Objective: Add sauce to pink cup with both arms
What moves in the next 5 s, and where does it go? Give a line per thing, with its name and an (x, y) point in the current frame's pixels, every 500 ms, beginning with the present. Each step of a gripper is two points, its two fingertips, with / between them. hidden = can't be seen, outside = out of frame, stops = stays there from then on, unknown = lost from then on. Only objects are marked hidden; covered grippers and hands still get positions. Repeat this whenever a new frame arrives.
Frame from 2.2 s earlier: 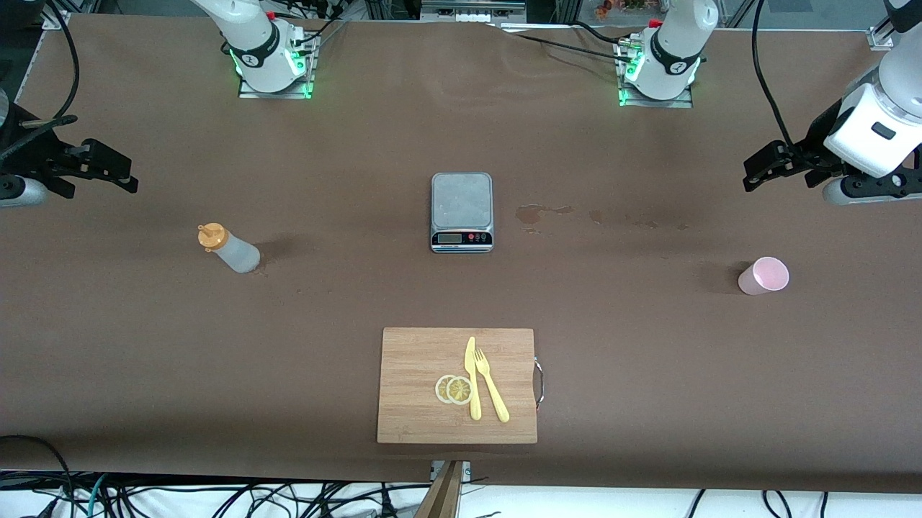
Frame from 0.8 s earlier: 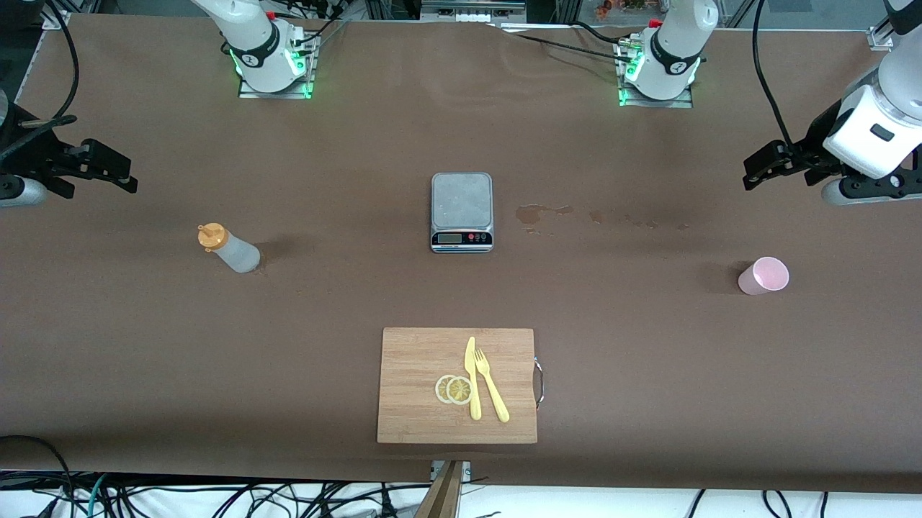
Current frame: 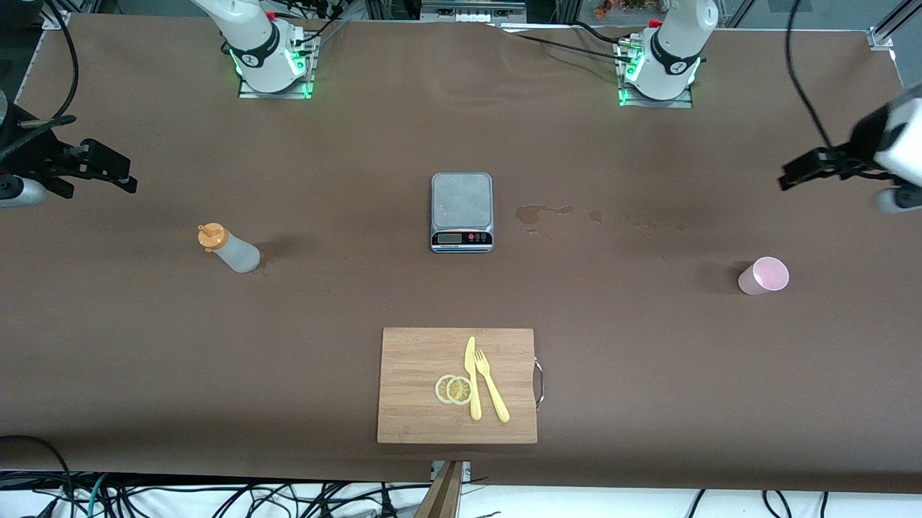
pink cup: (764, 276) (764, 276) (764, 276) (764, 276) (764, 276) (758, 278) (729, 266) (628, 235) (555, 217) (484, 200) (474, 196)
robot's left gripper: (788, 184)/(841, 173) (857, 212)/(905, 206) (834, 263)/(875, 258) (787, 279)/(819, 275) (769, 273)/(788, 272) (772, 277)/(773, 277) (744, 266)/(746, 266) (644, 233)/(645, 233) (566, 204)/(568, 204) (499, 198)/(501, 198) (480, 193)/(481, 193)
robot's right gripper: (73, 192)/(131, 188) (71, 192)/(129, 188) (71, 192)/(129, 188) (71, 192)/(130, 188) (71, 193)/(130, 188) (71, 193)/(130, 188) (72, 193)/(131, 188) (72, 193)/(131, 188) (67, 194)/(126, 190) (52, 193)/(111, 191) (47, 193)/(106, 192)

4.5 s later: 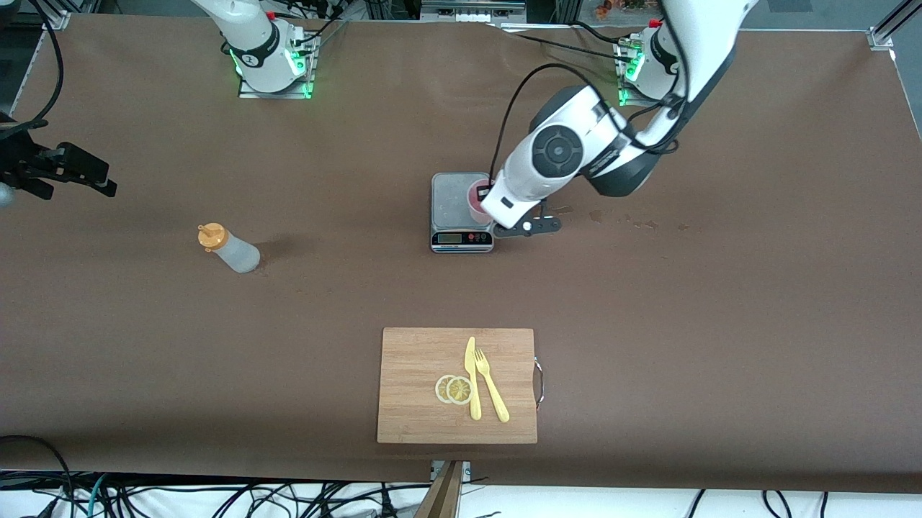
pink cup: (484, 200) (474, 196) (464, 193) stops
robot's left gripper: (499, 198)/(501, 198) (479, 193)/(481, 193) (476, 192)/(480, 192) (465, 194)/(495, 190) (494, 188)/(535, 183) (566, 207)/(610, 201) (691, 247)/(733, 235) (770, 243)/(811, 228) (808, 191)/(860, 184) (806, 184)/(861, 178) (796, 163)/(856, 160)
robot's right gripper: (52, 193)/(111, 191) (47, 193)/(105, 192) (57, 205)/(114, 203) (53, 210)/(112, 197) (65, 218)/(117, 190) (76, 232)/(112, 192) (89, 247)/(107, 202) (134, 258)/(142, 216) (159, 254)/(163, 213) (181, 260)/(185, 221) (212, 264)/(212, 226)

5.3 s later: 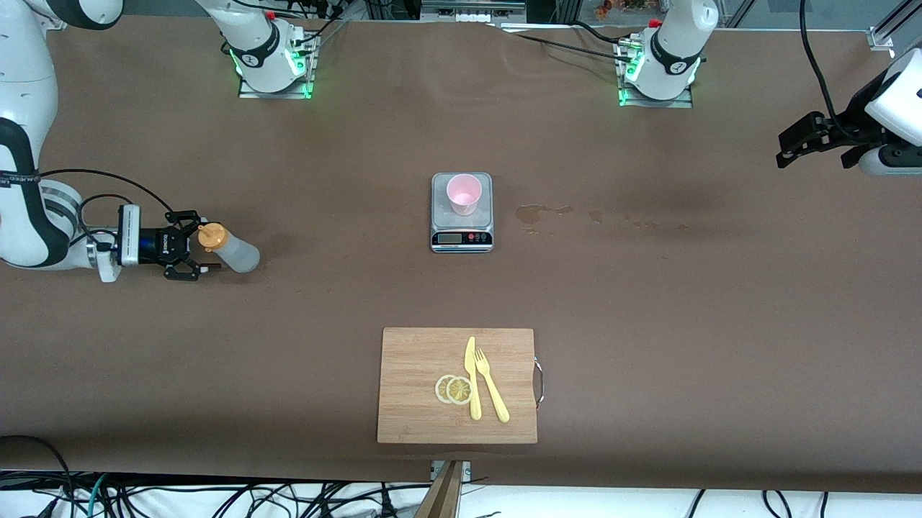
sauce bottle with orange cap: (230, 249) (230, 249) (232, 253) (241, 265) (282, 257) (325, 241) (354, 220) (371, 204) (381, 192) (390, 181) (394, 173)
robot's left gripper: (782, 162)/(841, 162) (785, 191)/(843, 190) (764, 189)/(820, 185) (756, 186)/(811, 181) (771, 188)/(826, 180) (768, 185)/(822, 177) stops
robot's right gripper: (220, 264)/(220, 226) (231, 264)/(231, 229) (235, 259)/(236, 243) (242, 272)/(243, 258) (287, 266)/(288, 251) (322, 253)/(323, 239) (348, 234)/(351, 220) (362, 212)/(364, 198) (381, 192)/(384, 178) (394, 183)/(397, 170) (390, 180)/(393, 167)

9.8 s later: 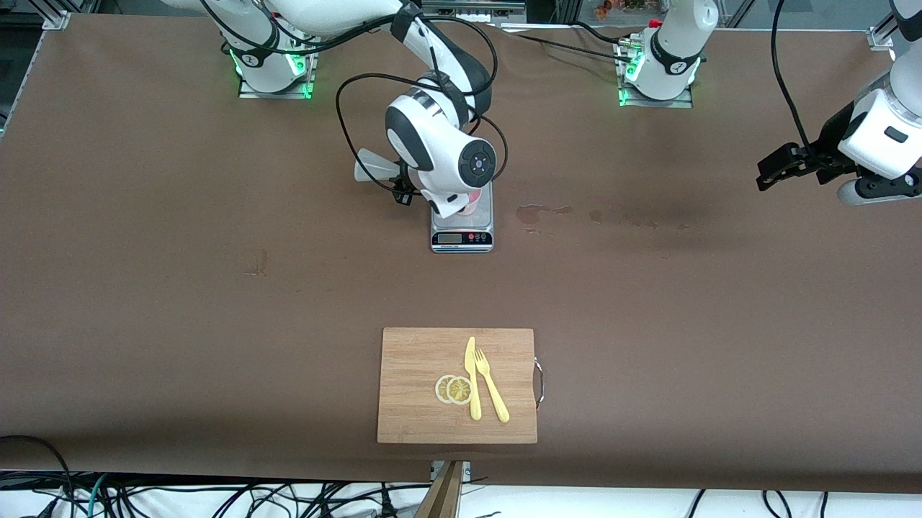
sauce bottle with orange cap: (398, 174) (398, 174) (397, 175) (382, 183) (368, 191) (327, 207) (260, 231) (194, 255) (212, 260) (229, 252) (229, 252)
robot's right gripper: (392, 181)/(395, 167) (392, 181)/(396, 167) (392, 181)/(396, 167) (395, 183)/(398, 170) (388, 193)/(392, 179) (306, 222)/(309, 205) (214, 238)/(214, 221) (198, 260)/(196, 245) (216, 266)/(214, 253) (233, 256)/(232, 243) (230, 262)/(229, 239)

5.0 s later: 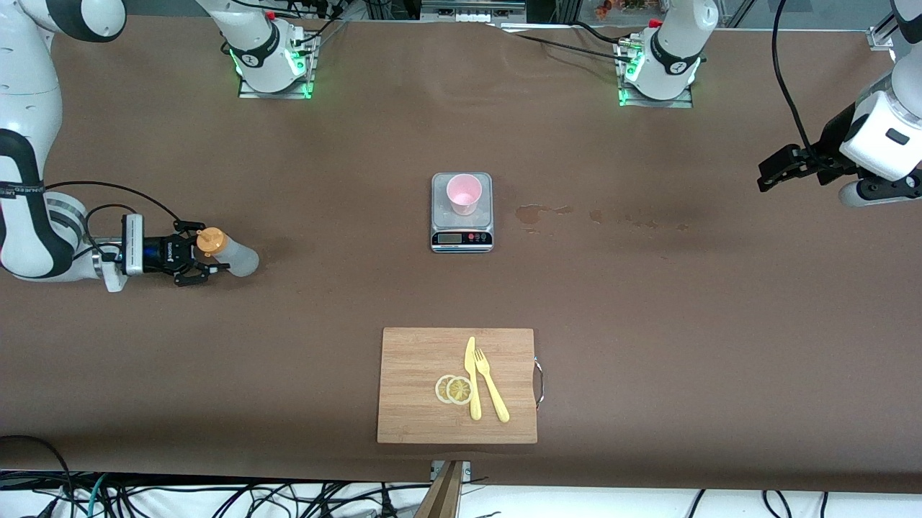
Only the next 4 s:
robot's right gripper: (230, 263)/(228, 238) (199, 264)/(199, 226) (112, 239)/(114, 196) (70, 230)/(83, 181) (33, 206)/(67, 160) (40, 192)/(92, 158) (46, 179)/(105, 160) (42, 159)/(105, 145) (42, 156)/(104, 143)

